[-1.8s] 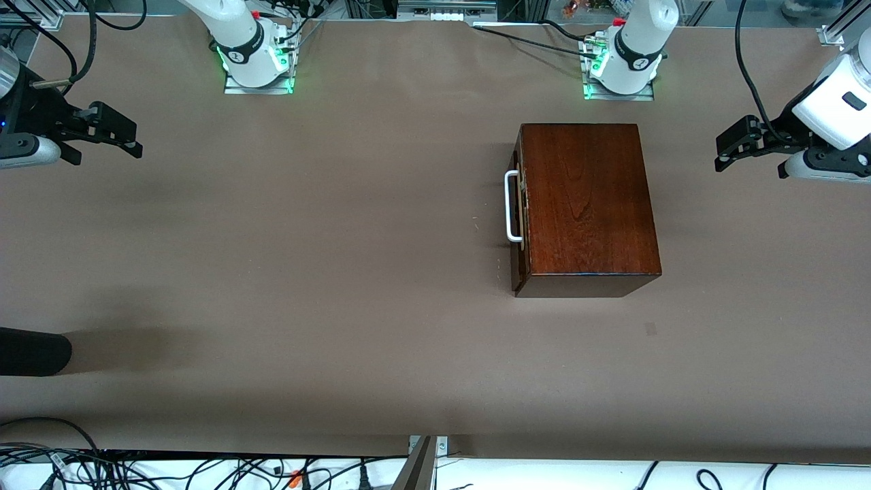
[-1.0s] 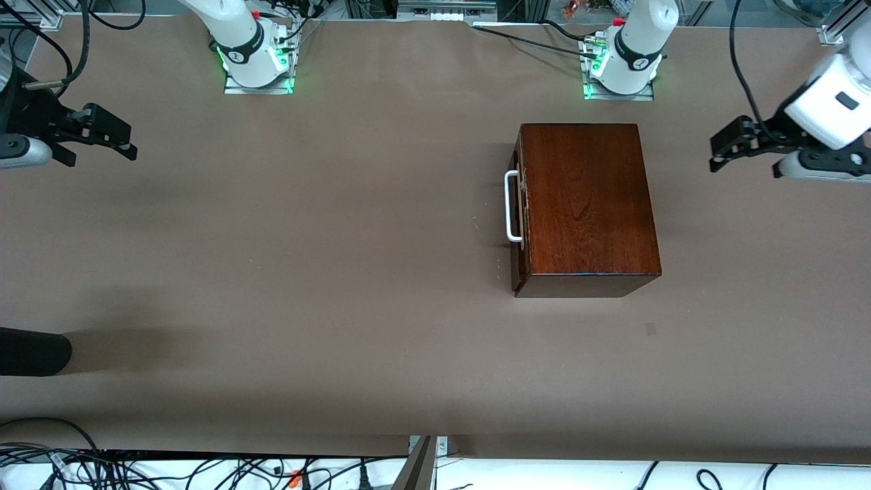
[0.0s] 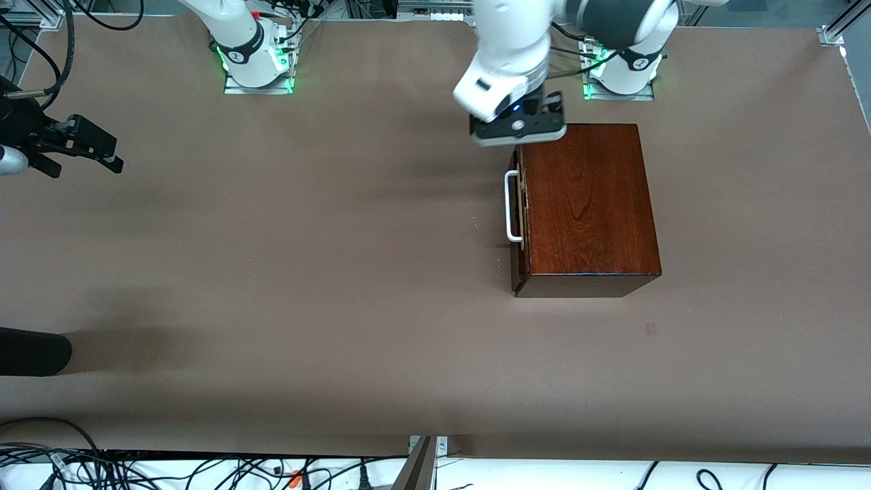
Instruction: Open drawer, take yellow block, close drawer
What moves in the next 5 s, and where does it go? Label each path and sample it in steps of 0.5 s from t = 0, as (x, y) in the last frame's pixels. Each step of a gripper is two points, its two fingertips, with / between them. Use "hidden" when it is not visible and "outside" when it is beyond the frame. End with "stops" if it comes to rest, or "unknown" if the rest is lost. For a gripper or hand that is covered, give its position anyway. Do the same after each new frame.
wooden drawer with white handle: (569, 208) (569, 208) (569, 208) (569, 208) (569, 208) (569, 208) (568, 208) (556, 208) (544, 208) (530, 208) (516, 208)
yellow block: hidden hidden hidden hidden hidden hidden hidden hidden (514, 195) (500, 195) (485, 195)
robot's left gripper: (491, 141)/(541, 136) (471, 182)/(516, 177) (467, 192)/(508, 190) (474, 204)/(513, 200) (477, 212)/(514, 207) (476, 216)/(513, 211) (473, 217)/(509, 212) (462, 216)/(498, 210) (445, 216)/(482, 210) (432, 215)/(468, 209) (414, 212)/(451, 207)

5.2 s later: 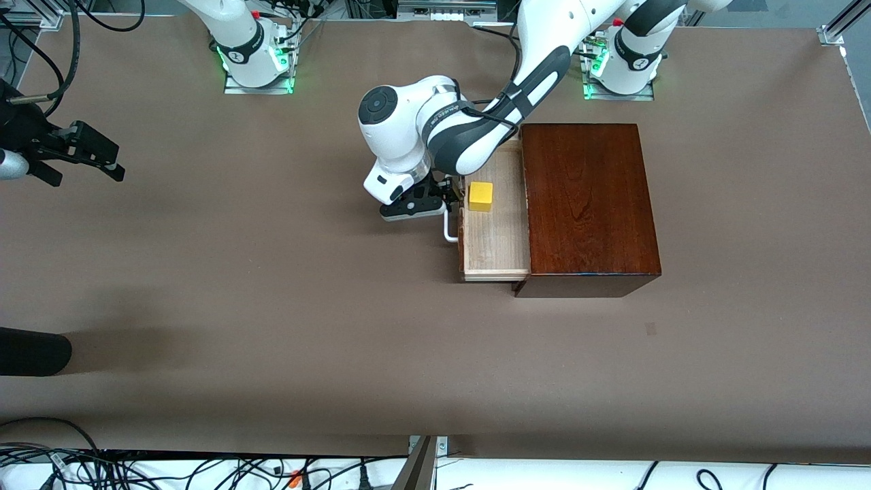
robot's left gripper: (410, 212)/(447, 207) (411, 210)/(452, 202) (479, 213)/(527, 204) (522, 233)/(570, 221) (554, 240)/(605, 230) (639, 216)/(692, 215) (675, 194)/(729, 194) (681, 194)/(735, 194) (709, 180)/(763, 183) (704, 174)/(759, 179) (716, 176)/(774, 178)
robot's right gripper: (62, 181)/(120, 177) (62, 181)/(120, 177) (61, 184)/(118, 179) (85, 205)/(140, 200) (143, 187)/(195, 173) (270, 156)/(312, 125) (389, 146)/(416, 109) (463, 172)/(473, 135) (483, 197)/(489, 163) (480, 206)/(484, 172) (478, 207)/(482, 177)

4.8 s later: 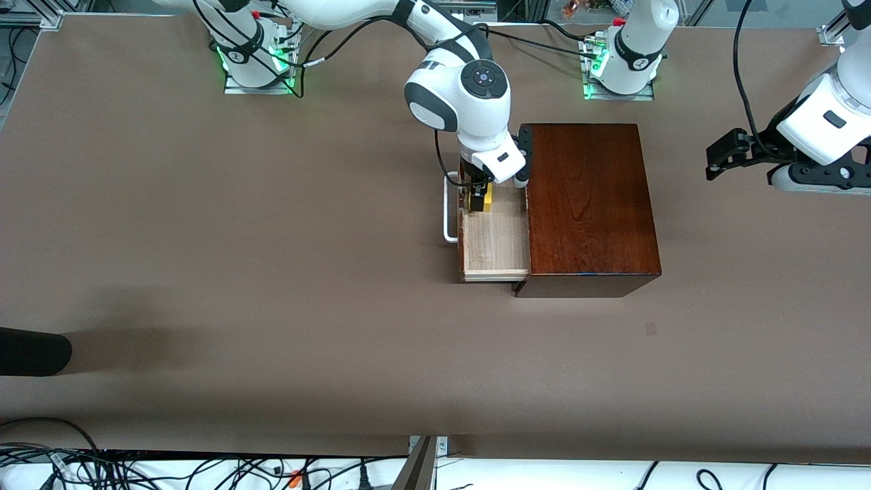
wooden drawer with white handle: (510, 208) (510, 208) (510, 208) (510, 208) (510, 208) (510, 208) (510, 208) (510, 208) (510, 208) (516, 208) (529, 208)
yellow block: (479, 196) (460, 186) (440, 176) (372, 192) (276, 214) (227, 225) (227, 235) (243, 245) stops
robot's left gripper: (710, 175)/(767, 179) (718, 176)/(777, 178) (719, 176)/(778, 178) (716, 175)/(775, 178) (616, 153)/(672, 169) (490, 144)/(531, 174) (446, 143)/(454, 184) (438, 158)/(431, 196) (446, 179)/(439, 215) (454, 187)/(448, 223) (473, 185)/(469, 222)
robot's right gripper: (478, 208)/(482, 175) (479, 204)/(481, 184) (470, 187)/(475, 165) (361, 197)/(379, 176) (247, 221)/(274, 202) (202, 233)/(229, 219) (210, 236)/(233, 227) (231, 247)/(252, 242) (230, 255)/(258, 250) (166, 243)/(208, 236) (103, 162)/(154, 155)

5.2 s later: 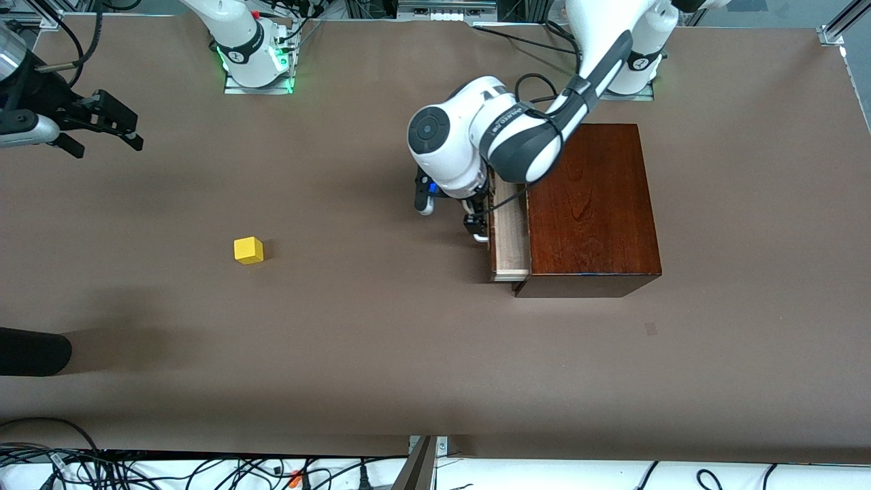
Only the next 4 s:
wooden drawer with white handle: (542, 208) (567, 208) stops
robot's left gripper: (486, 187)/(483, 225) (512, 189)/(512, 228) (520, 189)/(522, 228) (504, 192)/(518, 229) (499, 191)/(538, 219) (545, 203)/(598, 221) (600, 190)/(660, 194) (673, 184)/(732, 191) (699, 185)/(756, 190)
robot's right gripper: (85, 154)/(139, 147) (73, 168)/(130, 164) (81, 180)/(138, 174) (82, 180)/(140, 174) (83, 191)/(139, 185) stops

